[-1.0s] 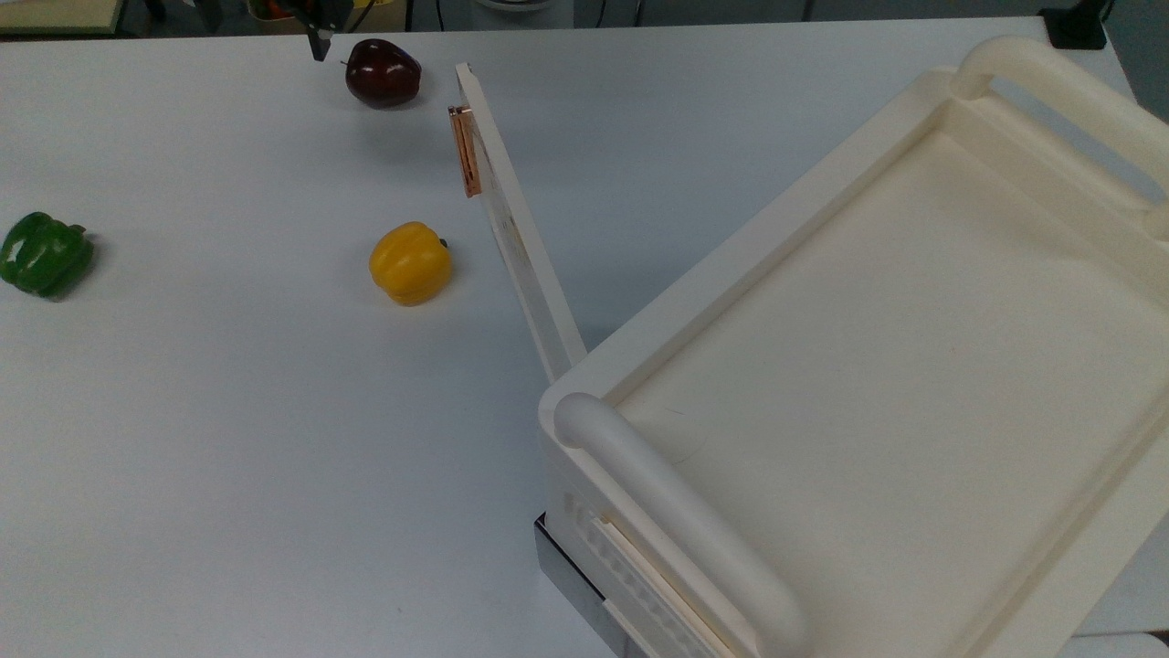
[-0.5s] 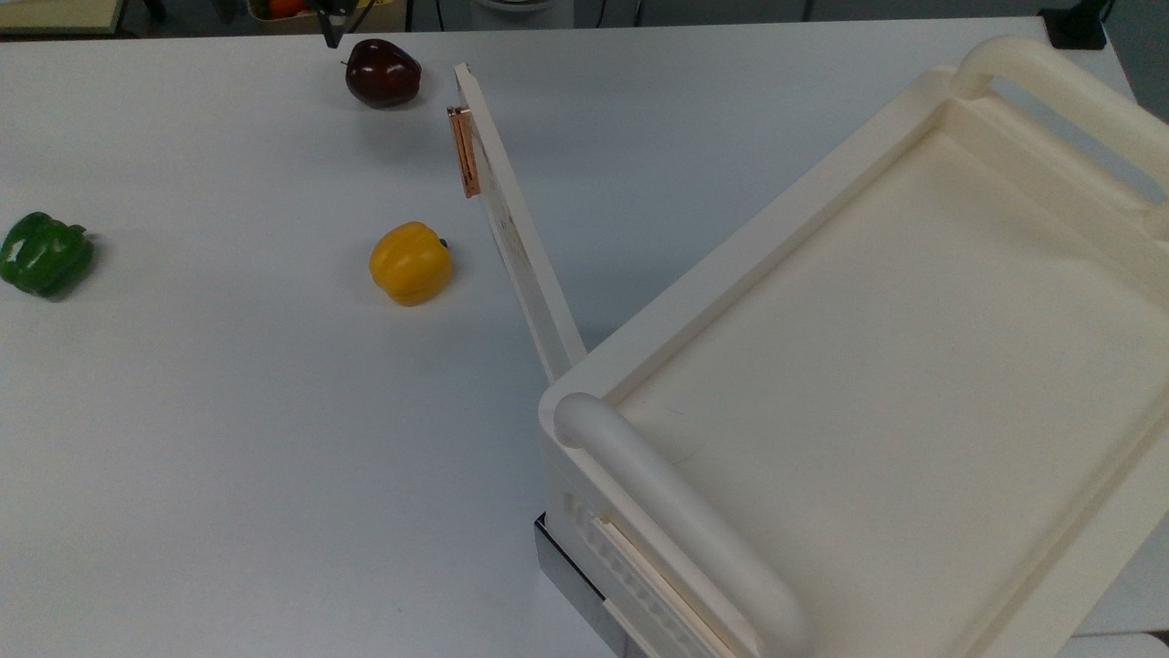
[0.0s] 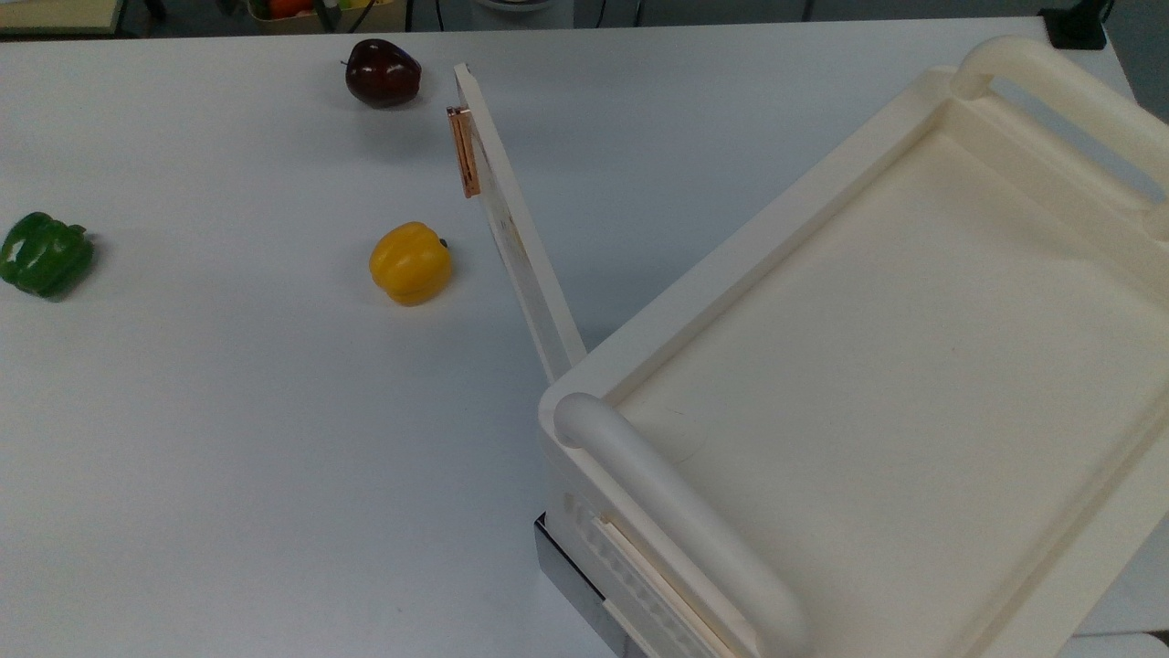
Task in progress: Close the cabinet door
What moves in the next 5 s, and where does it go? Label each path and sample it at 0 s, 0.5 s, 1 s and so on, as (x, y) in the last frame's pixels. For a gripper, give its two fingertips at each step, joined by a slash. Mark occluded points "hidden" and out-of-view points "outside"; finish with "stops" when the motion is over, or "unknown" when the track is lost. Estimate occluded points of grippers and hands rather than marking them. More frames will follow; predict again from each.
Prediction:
white cabinet door with copper handle: (521, 236) (521, 236) (521, 236) (521, 236) (521, 236) (521, 236) (532, 231) (588, 222) (670, 234) (712, 250) hidden
gripper: (239, 13)/(332, 29) (249, 20)/(339, 27) (300, 21)/(313, 17) (238, 27)/(239, 27) (230, 127)/(231, 126) (329, 206)/(330, 205) (409, 221)/(414, 218) (521, 233)/(524, 229) (668, 219)/(671, 215) (766, 242)/(769, 240) (793, 254)/(797, 251)

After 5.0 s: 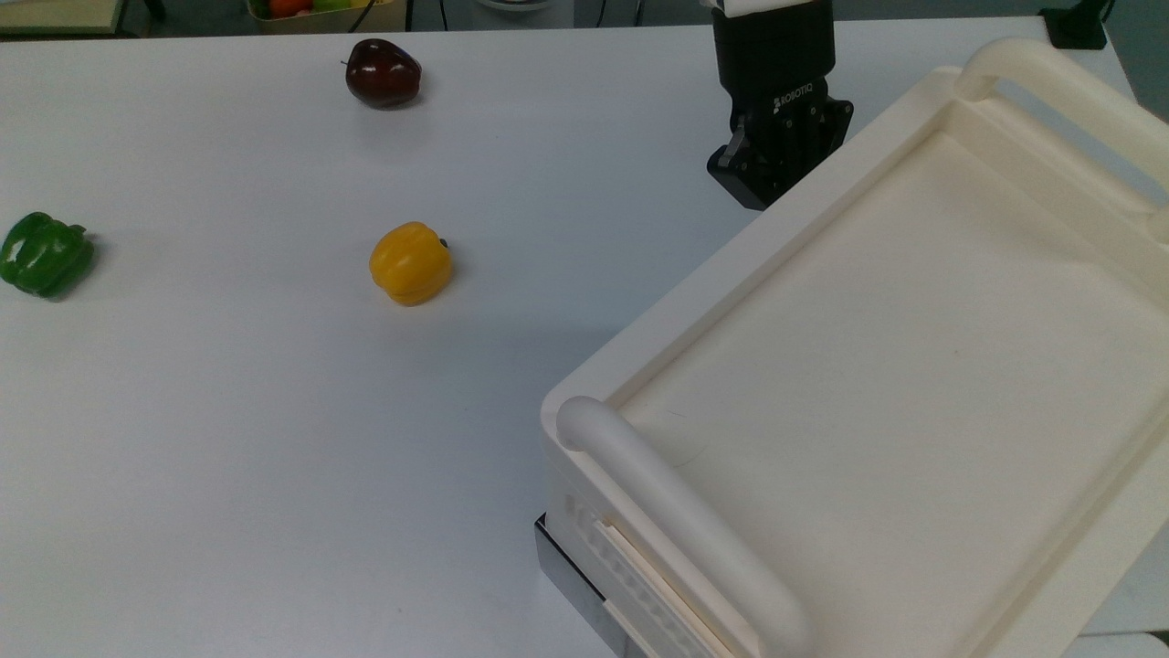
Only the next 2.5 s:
gripper: (793, 254)/(797, 251) (760, 265)/(765, 263) (546, 186)/(555, 185) (379, 147)/(448, 157) (305, 96)/(404, 118) (294, 90)/(392, 112)

